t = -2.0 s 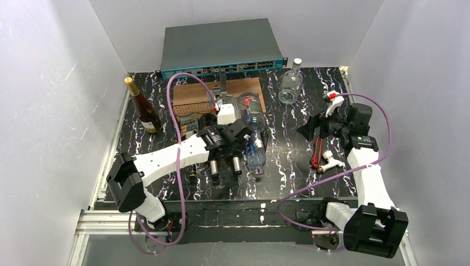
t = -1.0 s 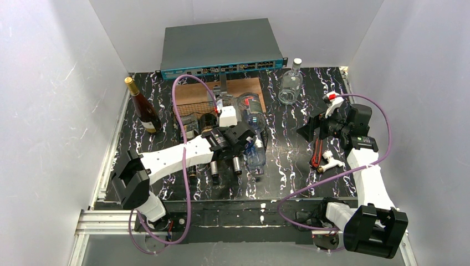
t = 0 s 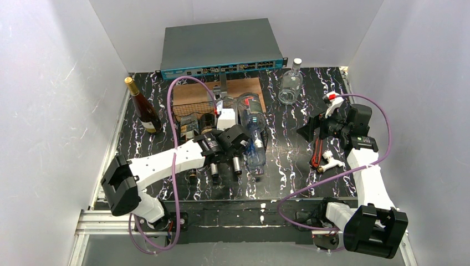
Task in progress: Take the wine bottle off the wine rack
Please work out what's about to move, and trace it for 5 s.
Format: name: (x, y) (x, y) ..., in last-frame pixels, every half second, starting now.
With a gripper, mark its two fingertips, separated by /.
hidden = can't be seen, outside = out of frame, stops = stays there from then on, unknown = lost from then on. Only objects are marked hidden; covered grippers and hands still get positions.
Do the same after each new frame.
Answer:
clear bottle with black cap: (228, 118) (226, 119) (224, 119) (223, 119) (222, 120) (224, 120) (228, 120) (233, 119) (241, 119) (254, 119) (270, 123)
left gripper: (242, 132)/(248, 142) (235, 136)/(242, 144) (227, 138)/(236, 146) (220, 138)/(229, 145) (215, 138)/(223, 145) (214, 138)/(222, 144) (215, 136)/(224, 141) (219, 134)/(228, 138) (226, 133)/(235, 137) (238, 133)/(247, 136) (253, 134)/(262, 138)
right gripper: (296, 131)/(308, 141) (296, 131)/(308, 141) (296, 131)/(308, 141) (296, 131)/(308, 141) (296, 131)/(308, 142) (295, 132)/(308, 143) (295, 132)/(308, 143) (295, 133)/(308, 143) (295, 133)/(308, 144) (299, 125)/(313, 136) (306, 113)/(322, 124)

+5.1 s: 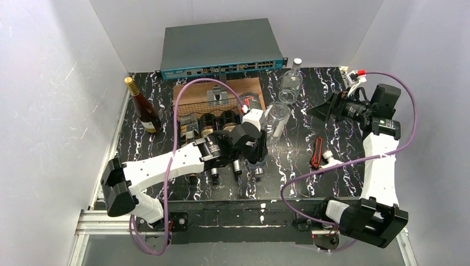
clear bottle with black cap: (275, 125) (285, 132) (289, 140) (292, 146) (296, 152) (297, 153) (297, 153) (297, 150) (296, 147) (293, 140) (291, 136)
left gripper: (258, 135)/(267, 140) (272, 142)/(280, 146) (278, 152)/(286, 157) (282, 156)/(289, 162) (285, 161)/(293, 166) (287, 160)/(295, 166) (289, 159)/(296, 165) (291, 154)/(299, 160) (296, 147)/(303, 152) (300, 134)/(305, 143) (300, 123)/(304, 135)
right gripper: (307, 111)/(325, 121) (310, 115)/(326, 127) (310, 119)/(323, 133) (303, 123)/(315, 137) (297, 129)/(309, 143) (296, 132)/(307, 146) (296, 132)/(306, 147) (296, 131)/(306, 146) (297, 128)/(307, 143) (298, 123)/(308, 138) (299, 118)/(308, 133)

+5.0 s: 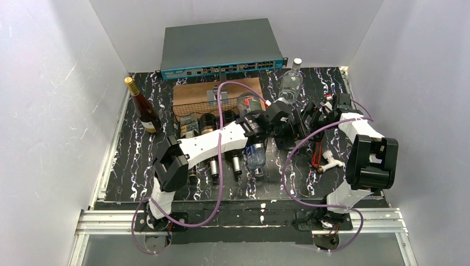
left gripper: (300, 123)/(304, 135) (300, 116)/(303, 129) (300, 112)/(303, 124) (299, 109)/(304, 124) (279, 110)/(289, 130) (247, 127)/(259, 145) (220, 146)/(233, 158) (210, 153)/(224, 161) stops
right gripper: (299, 118)/(308, 133) (298, 114)/(308, 129) (298, 110)/(308, 126) (301, 106)/(312, 122) (310, 101)/(323, 111) (314, 104)/(329, 113) (306, 114)/(320, 123) (295, 117)/(307, 126) (288, 115)/(298, 124) (287, 114)/(296, 121) (294, 113)/(301, 118)

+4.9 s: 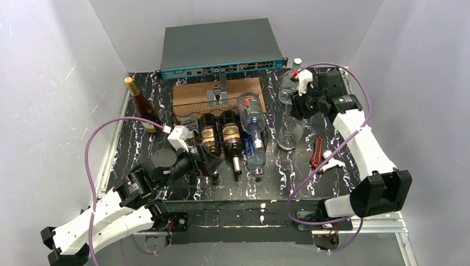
clear bottle with black cap: (291, 130) (307, 124) (312, 113) (313, 104) (314, 94) (315, 92) stops
left gripper: (207, 153)/(221, 162) (204, 153)/(218, 163) (204, 154)/(218, 163) (205, 154)/(219, 163) (206, 154)/(220, 163) (208, 154)/(221, 163) (209, 154)/(223, 163) (211, 154)/(224, 162) (212, 154)/(225, 162) (219, 148)/(232, 160) (259, 132)/(264, 150)
right gripper: (292, 114)/(299, 119) (307, 106)/(315, 110) (313, 95)/(321, 99) (314, 86)/(322, 89) (316, 76)/(323, 79) (316, 74)/(324, 78) (316, 74)/(325, 79) (316, 74)/(326, 80) (304, 95)/(316, 106) (282, 124)/(298, 132) (285, 139)/(299, 148)

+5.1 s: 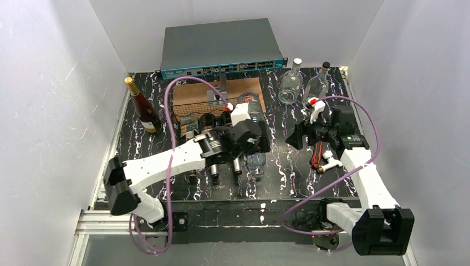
left gripper: (264, 129)/(269, 149) (277, 127)/(276, 143) (281, 126)/(279, 141) (283, 126)/(281, 140) (283, 126)/(281, 140) (284, 126)/(282, 138) (283, 127)/(281, 138) (277, 130)/(276, 140) (263, 134)/(266, 142) (246, 140)/(254, 146) (238, 144)/(246, 148)
right gripper: (286, 141)/(299, 150) (290, 139)/(303, 148) (292, 138)/(305, 148) stops

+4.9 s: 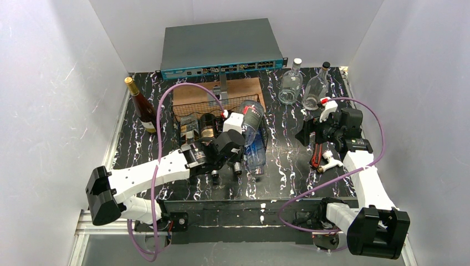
clear bottle with red and dark label: (249, 124) (253, 127) (258, 129) (267, 132) (278, 138) (284, 145) (286, 152) (288, 158) (290, 160) stops
left gripper: (238, 143)/(246, 148) (240, 145)/(248, 149) (243, 147)/(252, 151) (252, 150)/(260, 154) (262, 155)/(269, 161) (268, 161)/(276, 167) (271, 166)/(278, 172) (272, 169)/(279, 175) stops
right gripper: (295, 137)/(306, 146) (295, 137)/(306, 146) (295, 137)/(307, 146) (300, 134)/(311, 144) (305, 128)/(318, 138) (304, 128)/(317, 138) (301, 130)/(314, 139) (291, 137)/(306, 144) (285, 141)/(299, 148) (284, 141)/(296, 149) (284, 140)/(295, 150)

